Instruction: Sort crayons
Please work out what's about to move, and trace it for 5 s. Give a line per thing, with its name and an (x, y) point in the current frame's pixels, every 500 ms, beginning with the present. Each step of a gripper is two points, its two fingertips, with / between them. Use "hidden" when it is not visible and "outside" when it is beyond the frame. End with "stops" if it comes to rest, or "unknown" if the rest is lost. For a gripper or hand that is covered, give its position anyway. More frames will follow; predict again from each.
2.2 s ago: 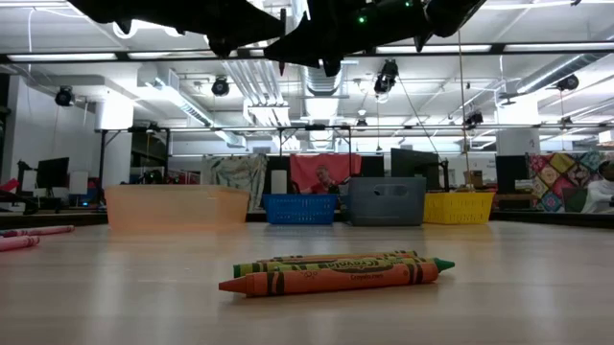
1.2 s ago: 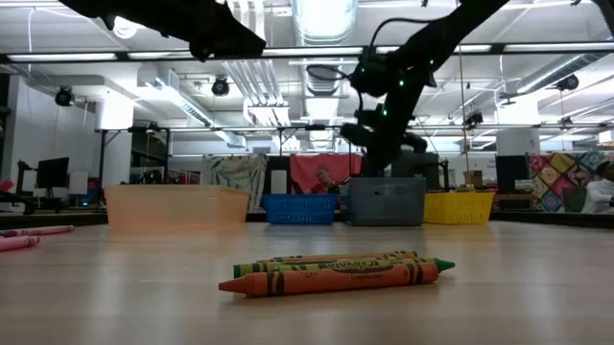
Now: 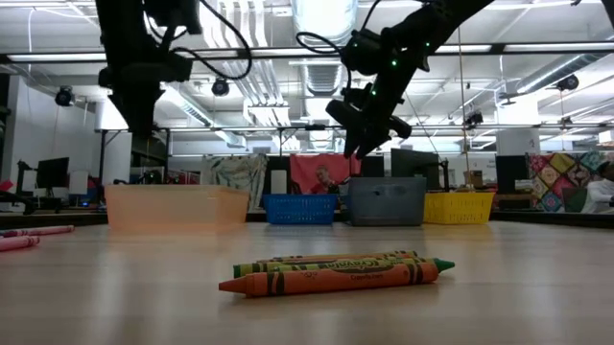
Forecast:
reddish-brown crayon: (40, 231) (40, 231) (40, 231) (41, 231) (41, 232) (32, 231) (23, 231) (19, 231) (17, 231) stops
robot's left gripper: (141, 137)/(146, 139) (64, 182)/(67, 185) (48, 218)/(55, 224) (50, 226)/(59, 233) (63, 229)/(72, 234) (49, 209)/(57, 216) (42, 219)/(50, 228) (36, 222)/(43, 232) (33, 219)/(37, 223) (40, 214)/(45, 219) (27, 220)/(31, 227)

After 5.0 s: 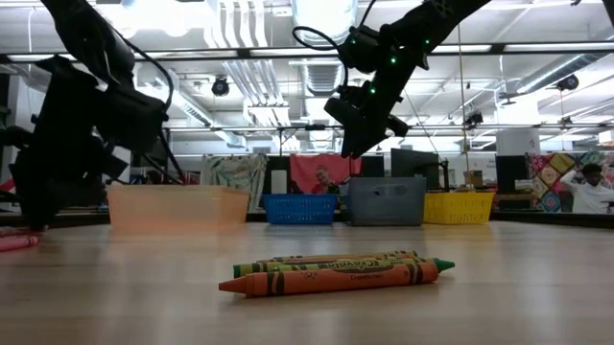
reddish-brown crayon: (13, 231) (7, 233) hidden hidden hidden hidden hidden (159, 45) (229, 12) (233, 17) (232, 20)
pink crayon: (11, 243) (11, 243) (12, 243) (18, 244) (21, 244) stops
robot's left gripper: (28, 220)/(33, 227) (23, 227)/(25, 230) (46, 211)/(48, 212) (26, 160)/(29, 158) outside outside outside (151, 68)/(151, 68) (239, 3)/(239, 3) outside (235, 7)/(235, 7)
robot's right gripper: (346, 157)/(353, 158) (346, 157)/(354, 158) (346, 157)/(354, 158) (345, 157)/(352, 158) (344, 157)/(351, 157) (346, 159)/(352, 159) (345, 159)/(351, 159) (340, 170)/(346, 169) (274, 114)/(276, 118) (246, 46)/(250, 56) (227, 27)/(234, 41)

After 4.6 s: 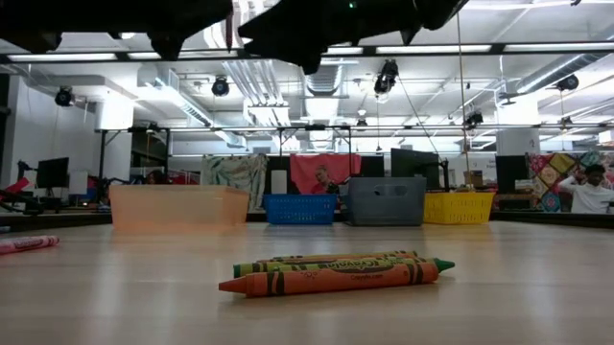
reddish-brown crayon: (229, 21) (233, 19) (233, 21) (301, 90) (369, 157) hidden hidden hidden hidden hidden hidden
robot's left gripper: (231, 7)/(231, 7) (235, 6)/(235, 6) (234, 8)/(234, 3) (225, 47)/(232, 34) (223, 51)/(231, 39) (221, 52)/(230, 40) (203, 84)/(216, 78) (76, 151)/(86, 163) (6, 171)/(4, 180) outside outside
robot's right gripper: (243, 35)/(248, 48) (226, 24)/(233, 37) (231, 34)/(232, 34) (281, 91)/(282, 91) (382, 168)/(382, 168) (386, 185)/(387, 184) (371, 156)/(374, 156) (341, 132)/(343, 133) (340, 132)/(341, 132) (336, 130)/(337, 130) (333, 128)/(334, 128)

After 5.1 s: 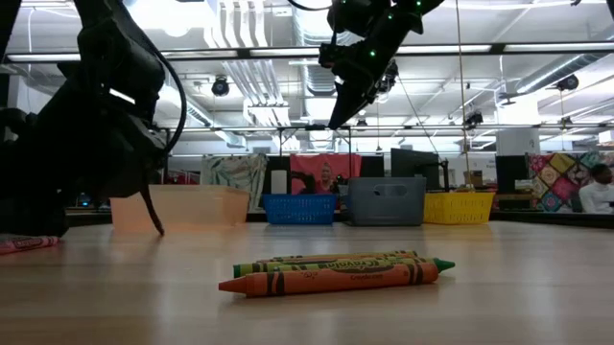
robot's left gripper: outside outside (54, 217)/(54, 217) (40, 211)/(40, 211) (30, 209)/(30, 209) (1, 202)/(1, 202) outside outside outside outside outside
robot's right gripper: (333, 128)/(334, 128) (332, 127)/(333, 127) (330, 126)/(332, 126) (330, 126)/(332, 126) (331, 126)/(332, 127) (333, 133)/(334, 133) (333, 134)/(334, 134) (336, 136)/(336, 136) stops

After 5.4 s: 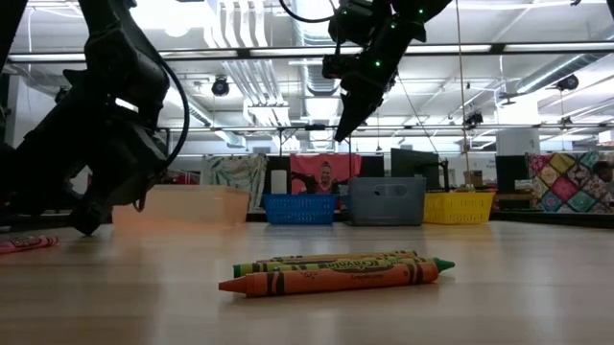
robot's left gripper: outside outside (37, 214)/(37, 214) outside outside outside outside outside outside (136, 165)/(136, 165) (113, 169)/(113, 169)

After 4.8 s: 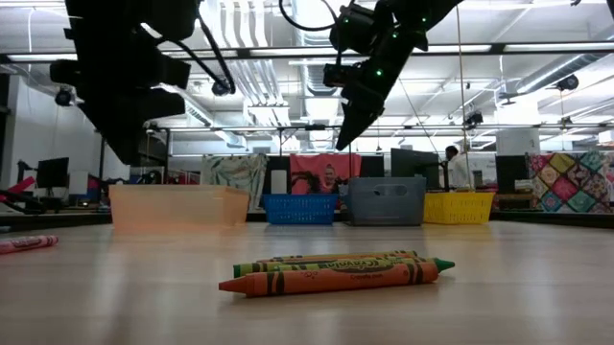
robot's left gripper: (129, 161)/(129, 161) (41, 190)/(41, 190) outside outside (75, 212)/(75, 212) (46, 219)/(46, 219) outside (45, 187)/(45, 187) outside outside outside
robot's right gripper: (340, 149)/(341, 149) (336, 147)/(337, 147) (333, 145)/(334, 145) (333, 145)/(334, 145) (333, 145)/(334, 145) (323, 137)/(324, 137) (316, 132)/(317, 132) stops

